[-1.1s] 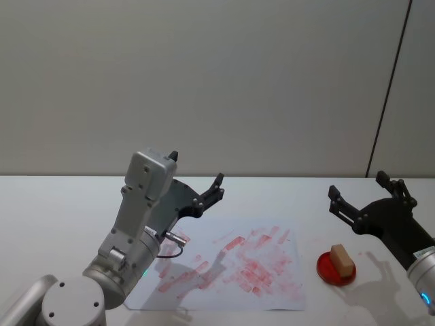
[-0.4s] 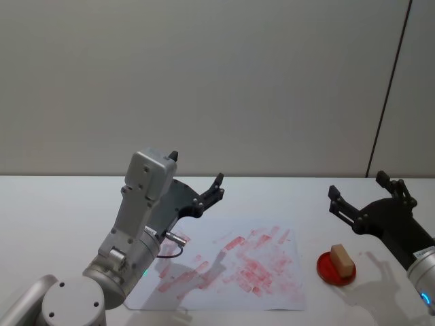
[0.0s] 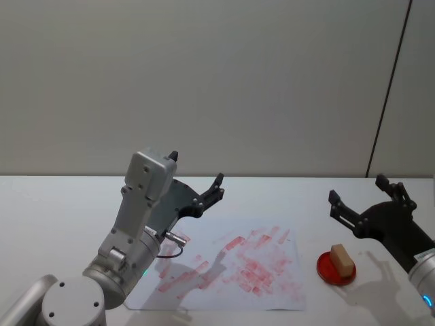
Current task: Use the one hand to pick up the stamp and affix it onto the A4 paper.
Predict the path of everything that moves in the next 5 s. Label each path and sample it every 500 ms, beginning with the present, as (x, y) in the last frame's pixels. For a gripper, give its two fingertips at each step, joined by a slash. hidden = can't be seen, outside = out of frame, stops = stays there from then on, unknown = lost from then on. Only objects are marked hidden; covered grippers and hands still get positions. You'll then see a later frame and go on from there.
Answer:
wooden block stamp: (342, 261) (342, 261) (342, 261) (340, 261) (338, 260) (328, 257) (304, 250) (281, 256) (273, 272) (273, 271) (279, 260)
robot's right gripper: (334, 196)/(378, 180) (336, 228)/(376, 210) (331, 263)/(367, 243) (330, 273)/(359, 258) (337, 269)/(350, 263) (335, 266)/(343, 262) (311, 254)/(319, 249) (282, 266)/(290, 260) (275, 282)/(283, 276) (275, 283)/(282, 277) (281, 270)/(288, 265)

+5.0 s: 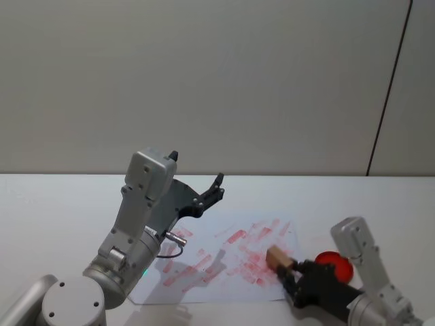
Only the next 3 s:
wooden block stamp: (279, 260) (300, 251) (321, 242) (329, 248) (333, 256) stops
robot's right gripper: (281, 270)/(288, 265) (304, 241)/(311, 236) (323, 246)/(331, 241) (332, 258)/(340, 254) (334, 268)/(343, 263) (325, 273)/(350, 259) (324, 252)/(359, 233)

